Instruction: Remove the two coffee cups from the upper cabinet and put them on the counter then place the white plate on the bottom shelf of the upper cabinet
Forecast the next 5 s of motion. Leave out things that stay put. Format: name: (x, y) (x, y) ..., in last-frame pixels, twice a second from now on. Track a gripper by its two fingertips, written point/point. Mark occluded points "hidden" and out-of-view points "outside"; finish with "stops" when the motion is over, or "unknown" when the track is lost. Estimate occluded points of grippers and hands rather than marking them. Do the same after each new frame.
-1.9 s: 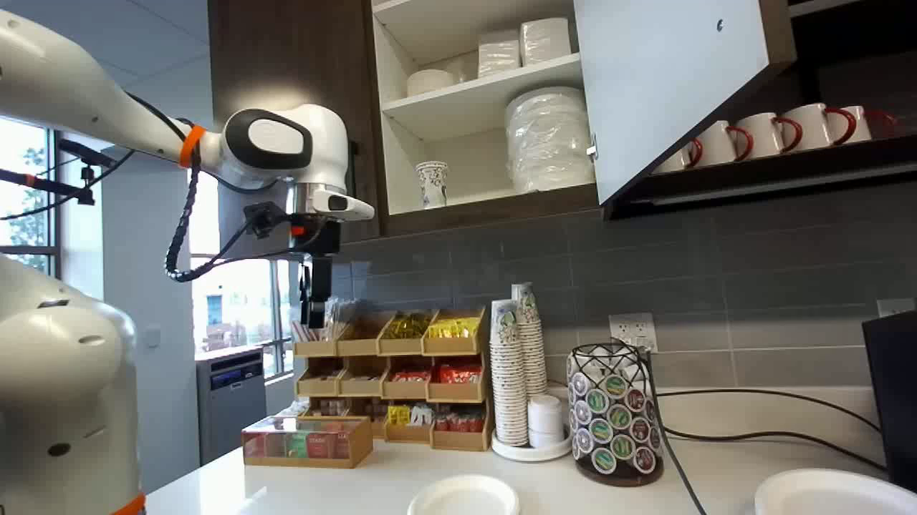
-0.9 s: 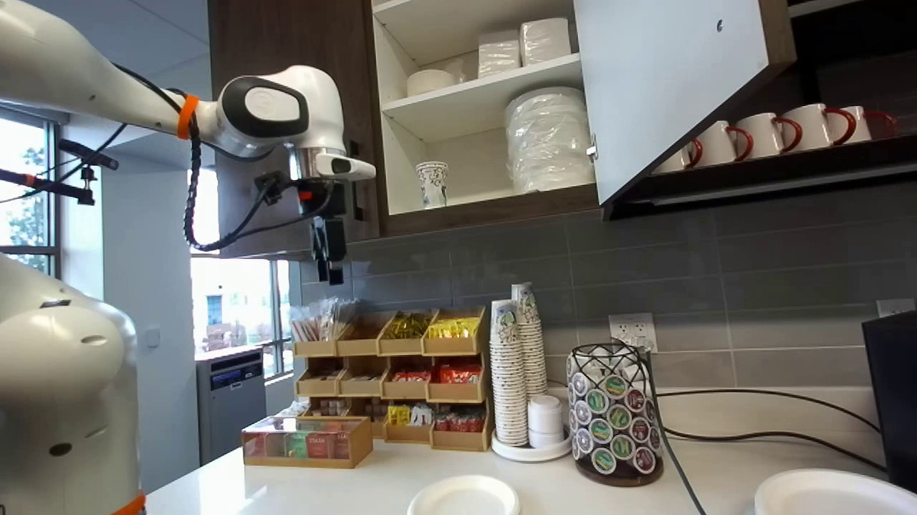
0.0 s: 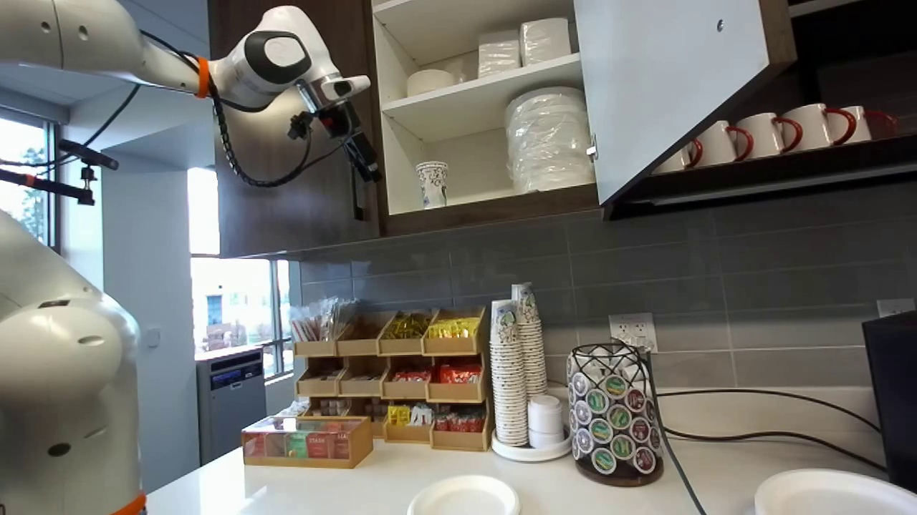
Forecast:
two nested patterned paper coffee cups: (433, 185) (433, 185) (433, 185) (433, 185) (433, 185) (432, 185) (429, 185) (427, 183) (426, 156) (411, 132) (396, 134)
gripper: (381, 181)/(371, 182) (388, 169)/(379, 169) (409, 151)/(397, 150) (424, 149)/(410, 150) (439, 153)/(425, 156) (443, 160)/(431, 164) (442, 163)/(436, 165) (437, 168)/(436, 169) (435, 142)/(435, 142) (417, 109)/(416, 109) (405, 114)/(404, 114)

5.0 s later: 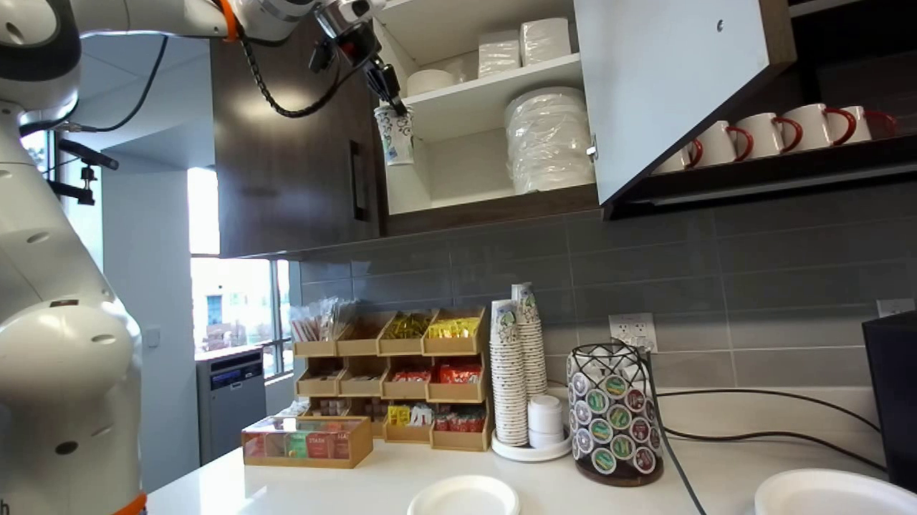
two nested patterned paper coffee cups: (396, 134) (397, 138) (413, 163) (436, 208) (456, 257) (462, 270) (467, 279) (497, 319) (530, 370) (555, 407) (576, 430)
gripper: (405, 114)/(404, 114) (405, 115)/(405, 115) (420, 139)/(420, 139) (444, 187)/(444, 188) (464, 235)/(463, 235) (471, 252)/(470, 251) (472, 253)/(472, 253) (507, 301)/(506, 300) (538, 358)/(538, 357) (559, 385)/(558, 383) (567, 389)/(567, 387)

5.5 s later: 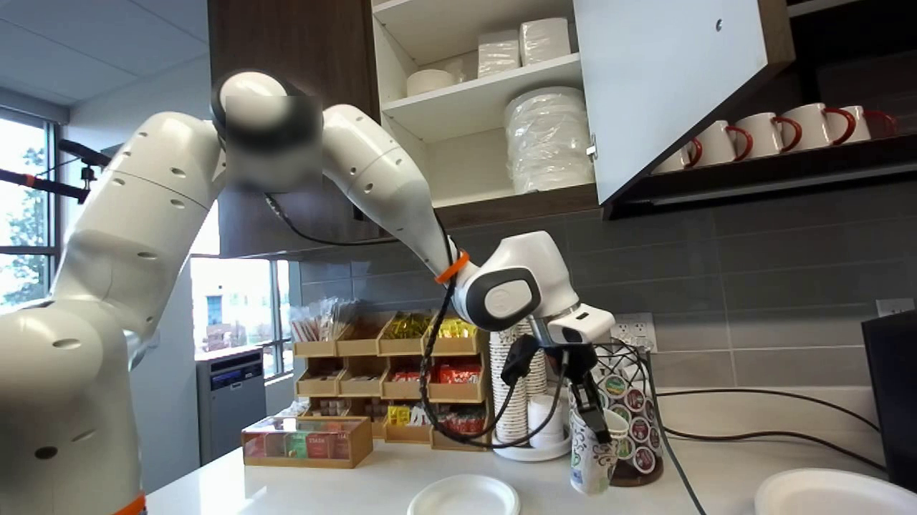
two nested patterned paper coffee cups: (595, 452) (615, 463) (636, 474) (642, 480) stops
gripper: (605, 440)/(605, 438) (640, 451)/(640, 449) (654, 464)/(653, 463) (655, 475)/(651, 462) (665, 448)/(656, 419) (630, 412)/(619, 386) (577, 436)/(563, 411) (544, 465)/(527, 436) (534, 477)/(513, 446) outside/(486, 481) outside/(485, 493)

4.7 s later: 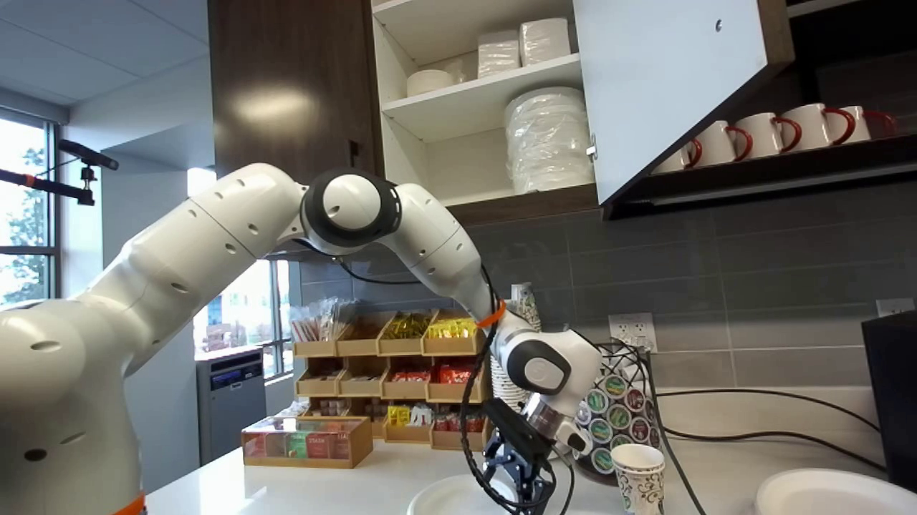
small white plate: (463, 502) (463, 502) (463, 502) (463, 502) (460, 503) (457, 500) (460, 480) (454, 435) (447, 412) (435, 369) (415, 315)
gripper: outside/(484, 488) outside/(482, 494) outside/(483, 500) outside/(483, 500) outside outside (498, 493)/(497, 491) (485, 435)/(484, 433) (482, 427)/(481, 426) (471, 378)/(470, 377) (452, 319)/(451, 318)

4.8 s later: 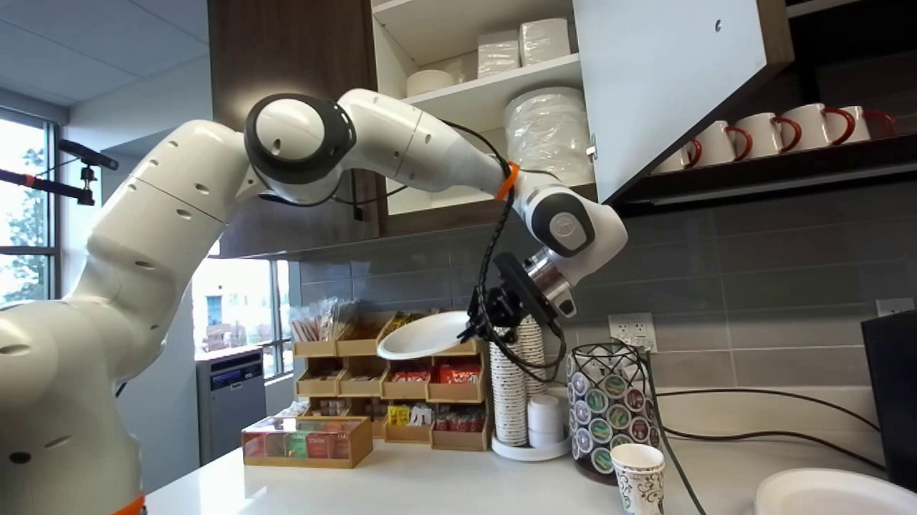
small white plate: (424, 335) (403, 289) (401, 285) (390, 249) (385, 232) (381, 220) (374, 200) (385, 187) (408, 186) (423, 189) (436, 193)
gripper: (461, 343)/(460, 342) (441, 290)/(440, 289) (440, 286)/(439, 285) (432, 244)/(431, 243) (422, 226)/(421, 225) (421, 222)/(420, 220) (405, 194)/(404, 193) (411, 176)/(410, 175) (436, 180)/(435, 179) (447, 186)/(446, 185) (451, 190)/(451, 189)

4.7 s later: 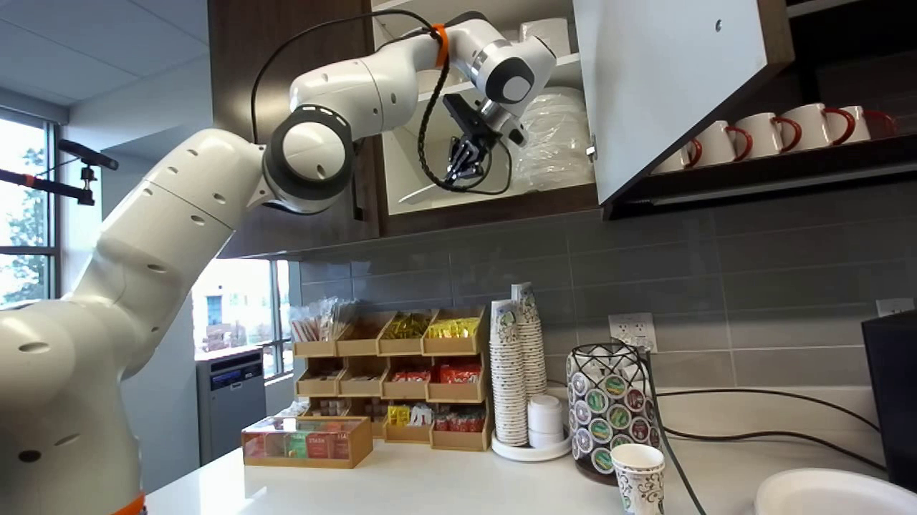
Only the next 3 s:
small white plate: (428, 190) (442, 195) (456, 200) stops
gripper: (448, 186)/(448, 185) (455, 191)/(454, 190) (463, 196)/(456, 184) (471, 189)/(455, 168) (481, 175)/(457, 160) (491, 147)/(461, 140) (497, 136)/(464, 131)

